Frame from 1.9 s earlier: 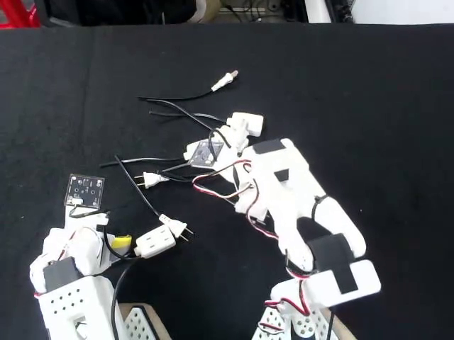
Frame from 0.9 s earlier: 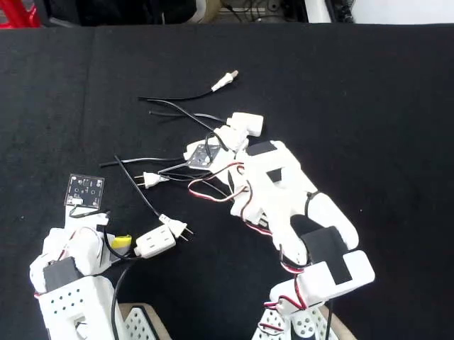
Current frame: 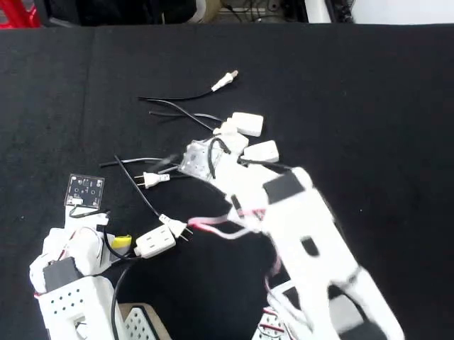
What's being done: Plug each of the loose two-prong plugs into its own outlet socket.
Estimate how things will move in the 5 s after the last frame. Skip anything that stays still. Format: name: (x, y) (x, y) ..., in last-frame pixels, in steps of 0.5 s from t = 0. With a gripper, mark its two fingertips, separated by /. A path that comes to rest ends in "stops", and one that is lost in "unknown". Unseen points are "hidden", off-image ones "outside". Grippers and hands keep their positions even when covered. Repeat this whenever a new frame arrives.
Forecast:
white two-prong plug with black cord: (215, 181) (207, 193) (196, 203) (183, 207) (181, 198) (186, 177) (185, 171) (173, 186) (160, 186) (162, 184) (159, 199)
left gripper: (132, 239)/(128, 244) (131, 220)/(110, 220) (152, 204)/(119, 201) (182, 203)/(149, 197) (179, 209)/(148, 199) (177, 207)/(140, 196) (174, 204)/(133, 194) (170, 200)/(129, 192) (169, 189)/(121, 186) (151, 186)/(99, 186) (128, 182)/(75, 189)
right gripper: (221, 190)/(229, 181) (201, 200)/(210, 191) (182, 207)/(192, 198) (168, 211)/(177, 201) (164, 207)/(175, 197) (169, 188)/(184, 180) (170, 182)/(186, 174) (164, 194)/(180, 184) (154, 215)/(165, 205) (161, 207)/(170, 197) (162, 197)/(178, 184)

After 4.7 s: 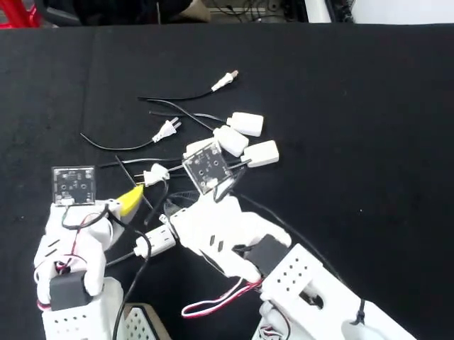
white two-prong plug with black cord: (162, 183) (160, 199) (160, 201) (155, 202) (153, 199) (152, 192) (157, 187) (173, 186) (234, 200) (245, 217) (247, 217)
white outlet socket with black cord: (151, 244) (151, 244) (151, 244) (151, 244) (151, 244) (151, 244) (160, 247) (184, 256) (203, 258) stops
white two-prong plug with black cord: (168, 178) (168, 178) (168, 177) (167, 174) (166, 170) (164, 167) (164, 166) (168, 167) stops
left gripper: (143, 185)/(91, 186) (126, 183)/(73, 191) (122, 186)/(72, 194) (124, 190)/(75, 195) (124, 189)/(75, 195) (124, 189)/(75, 195) (124, 190)/(75, 195) (124, 191)/(75, 195) stops
right gripper: (164, 204)/(172, 194) (161, 195)/(178, 182) (156, 191)/(175, 178) (152, 188)/(171, 178) (150, 184)/(167, 177) (148, 177)/(161, 171) (151, 172)/(164, 168) (163, 174)/(175, 169) (217, 196)/(226, 186) (240, 219)/(245, 208) (250, 223)/(260, 209)

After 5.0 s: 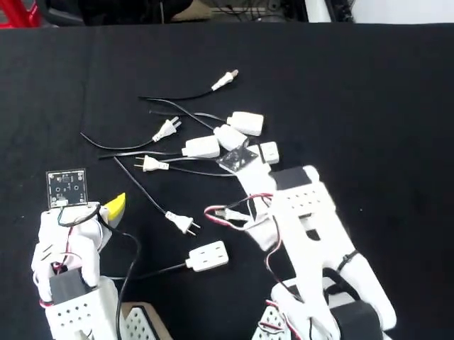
white two-prong plug with black cord: (247, 217) (245, 215) (258, 193) stops
white outlet socket with black cord: (203, 258) (203, 258) (203, 258) (203, 258) (202, 255) (196, 244) (143, 212) (125, 210) (123, 216) (123, 211) (125, 210)
left gripper: (125, 193)/(78, 198) (128, 195)/(81, 198) (184, 244)/(163, 220) (203, 283)/(203, 249) (206, 281)/(198, 247) (200, 255)/(192, 239) (147, 223)/(137, 208) (134, 221)/(118, 206) (129, 227)/(114, 213) (117, 223)/(107, 212) (114, 221)/(105, 214)
right gripper: (250, 223)/(260, 209) (247, 216)/(258, 205) (287, 189)/(299, 184) (292, 187)/(305, 183) (292, 189)/(305, 184) (292, 189)/(305, 185) (292, 189)/(305, 185) (292, 189)/(305, 185) (281, 182)/(297, 178) (257, 186)/(274, 181) (244, 186)/(261, 181)

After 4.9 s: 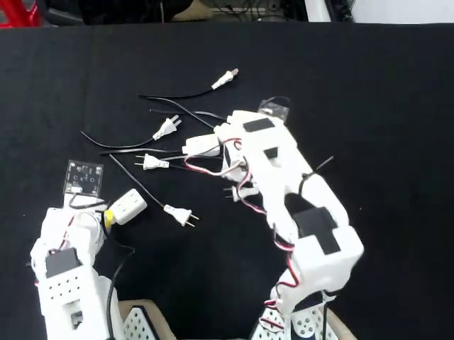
white two-prong plug with black cord: (259, 190) (247, 193) (238, 195) (236, 195) (235, 195) (235, 195) (232, 195) (230, 194) (238, 190) (239, 183) (239, 183)
right gripper: (245, 186)/(262, 181) (239, 187)/(255, 183) (233, 189)/(248, 185) (230, 190)/(244, 182) (227, 192)/(240, 180) (230, 187)/(244, 179) (226, 194)/(240, 186) (222, 200)/(236, 194) (231, 195)/(245, 191) (232, 188)/(246, 183) (229, 182)/(244, 178)

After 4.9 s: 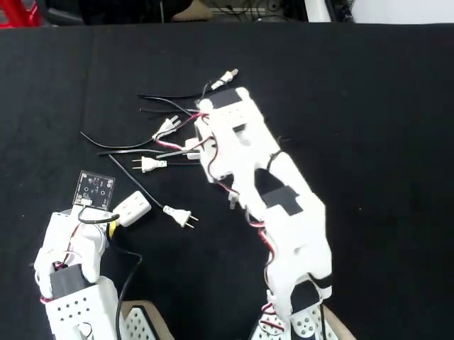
white two-prong plug with black cord: (238, 183) (240, 183) (230, 192) (228, 205) (229, 212) (229, 214) (228, 219) (223, 195) (182, 174) (160, 169) (192, 184)
left gripper: (116, 226)/(108, 220) (116, 226)/(108, 220) (116, 226)/(108, 220) (116, 226)/(108, 220) (116, 226)/(108, 220) (116, 226)/(108, 220) (116, 226)/(108, 220) (116, 226)/(108, 220) (126, 225)/(116, 215) (139, 157)/(97, 158) (178, 167)/(135, 156)
right gripper: (228, 183)/(243, 178) (230, 181)/(245, 177) (221, 194)/(236, 189) (219, 209)/(235, 203) (222, 217)/(236, 211) (222, 219)/(234, 213) (223, 227)/(235, 222) (230, 218)/(240, 212) (194, 207)/(205, 198) (160, 184)/(172, 174) (167, 188)/(177, 178)

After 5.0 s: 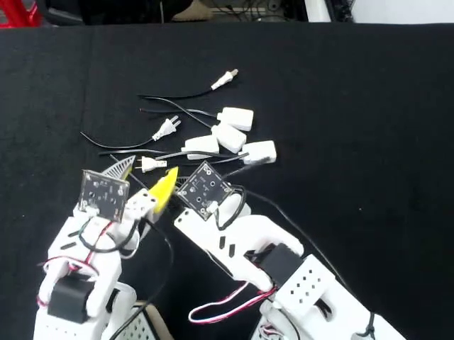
white two-prong plug with black cord: (192, 184) (183, 178) (157, 157) (156, 156) (152, 159) (145, 162) (144, 159) (150, 161) (162, 169) (156, 172) (152, 174)
left gripper: (178, 167)/(135, 156) (94, 161)/(44, 174) (89, 206)/(65, 207) (88, 210)/(71, 211) (88, 211)/(74, 212) (89, 211)/(75, 213) (93, 213)/(80, 213) stops
right gripper: (167, 188)/(177, 178) (157, 191)/(167, 180) (139, 184)/(148, 175) (139, 185)/(148, 175) (135, 190)/(144, 181) (130, 196)/(140, 186) (130, 193)/(139, 184) (134, 192)/(143, 183) (142, 196)/(151, 187) (136, 203)/(146, 194) (133, 207)/(143, 198)

